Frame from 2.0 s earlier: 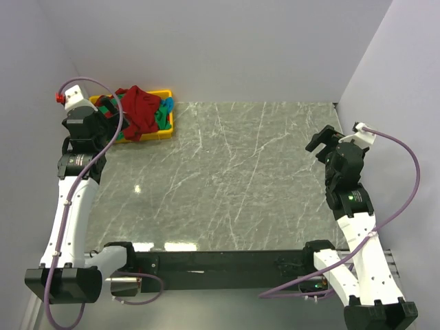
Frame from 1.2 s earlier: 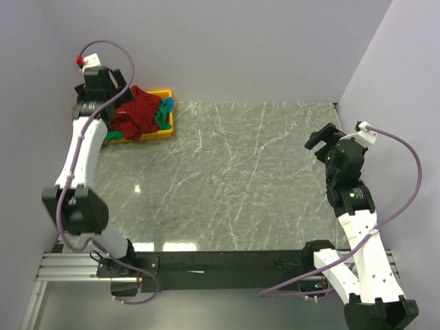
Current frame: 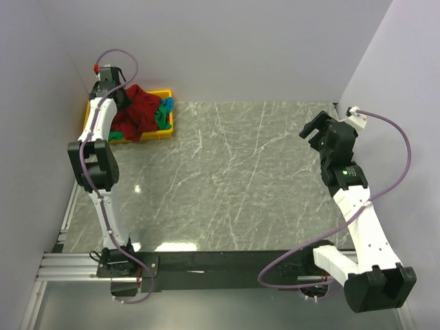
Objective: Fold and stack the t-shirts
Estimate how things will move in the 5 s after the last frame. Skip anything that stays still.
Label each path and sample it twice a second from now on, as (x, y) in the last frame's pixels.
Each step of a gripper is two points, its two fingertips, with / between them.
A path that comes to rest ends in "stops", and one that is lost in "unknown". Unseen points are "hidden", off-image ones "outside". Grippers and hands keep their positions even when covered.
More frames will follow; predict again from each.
red t-shirt: (135, 111) (128, 63) (201, 108) (229, 167) (229, 167) (229, 167) (230, 165) (226, 155) (226, 149) stops
robot's left gripper: (125, 105)/(125, 105) (119, 19)/(119, 19) (178, 24)/(178, 24) (176, 121)/(191, 114) (188, 169)/(205, 164) (194, 174)/(210, 170) (205, 168)/(205, 168) (194, 137)/(194, 137) (174, 142)/(191, 138) (183, 176)/(197, 174) (192, 189)/(204, 189)
robot's right gripper: (306, 124)/(326, 136) (305, 124)/(324, 135) (306, 123)/(325, 134) (296, 143)/(314, 152) (279, 170)/(294, 177) (273, 186)/(287, 193) (277, 190)/(277, 190) (290, 149)/(290, 149) (283, 157)/(290, 159) (279, 161)/(287, 164) (278, 166)/(286, 169)

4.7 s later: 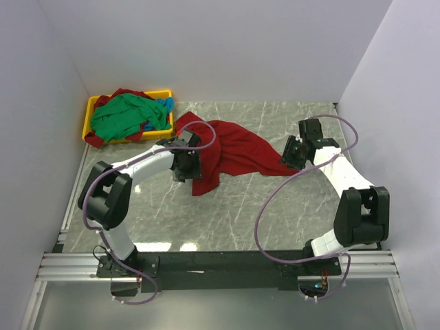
red t-shirt: (228, 149) (228, 149) (228, 149) (229, 149) (226, 147) (221, 146) (216, 145) (212, 145) (211, 143) (227, 153) (238, 162)
robot's left gripper: (186, 181)/(199, 179) (190, 191)/(201, 191) (190, 192)/(197, 192) (193, 177)/(193, 177) (158, 122)/(158, 122) (132, 115)/(132, 115) (128, 111)/(128, 111) (126, 108)/(126, 108) (96, 93)/(96, 93) (139, 109)/(139, 109) (161, 142)/(161, 142)
robot's right gripper: (279, 163)/(286, 166) (278, 168)/(286, 171) (278, 166)/(286, 170) (279, 167)/(287, 170) (279, 170)/(288, 173) (280, 166)/(289, 169) (279, 167)/(288, 170) (281, 161)/(281, 161) (314, 121)/(314, 121) (325, 89)/(329, 92) (279, 161)/(290, 166)

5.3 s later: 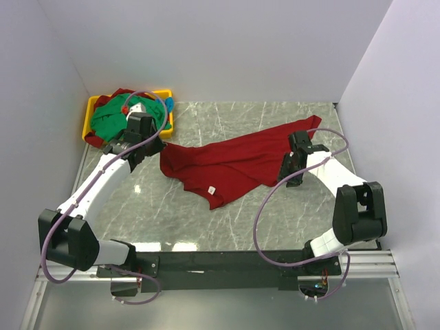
red t-shirt: (239, 162) (239, 162) (239, 161) (239, 161) (235, 155) (228, 135) (245, 109) (249, 125) (240, 140) (226, 83) (227, 117)
robot's left gripper: (163, 144)/(163, 144) (163, 145)/(163, 145) (162, 140)/(162, 140) (162, 140)/(162, 140) (161, 126)/(161, 126) (153, 67)/(153, 67) (110, 39)/(110, 39) (108, 10)/(108, 10) (163, 37)/(163, 37) (125, 16)/(125, 16) outside
robot's right gripper: (278, 183)/(286, 186) (276, 182)/(284, 185) (275, 183)/(283, 186) (278, 182)/(278, 182) (290, 151)/(290, 151) (313, 93)/(313, 93) (358, 66)/(358, 66) (381, 47)/(381, 47) (331, 60)/(331, 60) (363, 47)/(363, 47) (405, 46)/(405, 46)

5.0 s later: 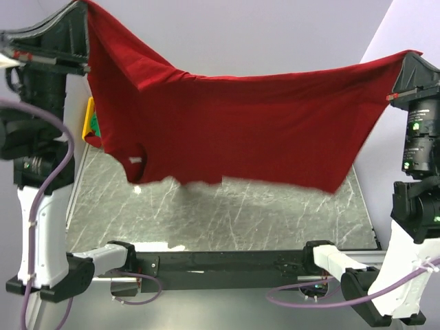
red t-shirt: (228, 120) (241, 151) (239, 190) (240, 192) (240, 192) (241, 190) (242, 182) (243, 173) (243, 173) (244, 172) (245, 167)
robot's left gripper: outside (177, 17)/(181, 16) (191, 90)/(207, 82) (194, 129)/(213, 123) (192, 152)/(210, 145) (192, 153)/(211, 146) (200, 137)/(218, 132) (204, 128)/(219, 122) (198, 129)/(215, 124) (192, 156)/(211, 152) (193, 147)/(212, 144)
robot's right gripper: (404, 46)/(404, 46) (361, 63)/(361, 63) (334, 83)/(355, 96) (298, 131)/(318, 141) (284, 154)/(301, 163) (283, 156)/(298, 166) (288, 145)/(302, 154) (289, 134)/(304, 143) (295, 134)/(312, 142) (288, 158)/(305, 166) (289, 159)/(305, 167)

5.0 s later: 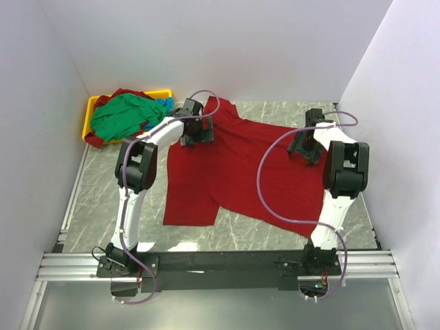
robot's left gripper: (193, 145)/(212, 142) (198, 134)/(217, 132) (184, 141)/(204, 139) (165, 185)/(183, 179) (161, 198)/(173, 193) (163, 203)/(171, 199) (166, 205)/(168, 204) (170, 197)/(170, 197) (156, 188)/(156, 188) (147, 186)/(147, 186) (146, 184)/(146, 184)
robot's right gripper: (290, 157)/(306, 165) (292, 146)/(307, 154) (289, 143)/(305, 152) (273, 154)/(290, 162) (275, 163)/(292, 170) (275, 163)/(292, 170) (275, 165)/(292, 172) (285, 175)/(301, 185) (288, 194)/(303, 206) (290, 206)/(306, 219) (280, 200)/(296, 211)

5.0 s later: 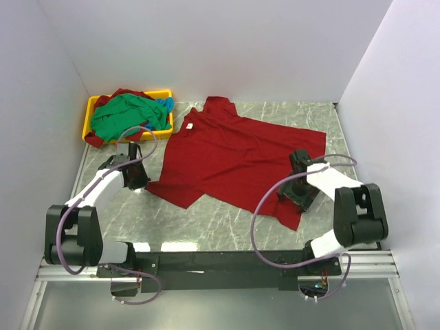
red t-shirt: (243, 162) (243, 160) (244, 162) (243, 163) (244, 164) (242, 165) (240, 169) (238, 170) (242, 160) (243, 157) (243, 156)
robot's left gripper: (146, 184)/(146, 184) (147, 175)/(147, 175) (149, 174)/(149, 174) (149, 174)/(149, 174) (149, 174)/(149, 174) (147, 175)/(147, 175) (147, 185)/(147, 185) (153, 174)/(153, 174) (169, 140)/(169, 140) (176, 125)/(176, 125) (178, 120)/(178, 120)
robot's right gripper: (280, 201)/(297, 212) (281, 196)/(297, 208) (287, 218)/(301, 230) (286, 225)/(296, 233) (288, 232)/(288, 232) (288, 231)/(288, 231) (289, 238)/(289, 238) (283, 235)/(283, 235) (285, 216)/(285, 216) (294, 208)/(294, 208) (300, 201)/(300, 201)

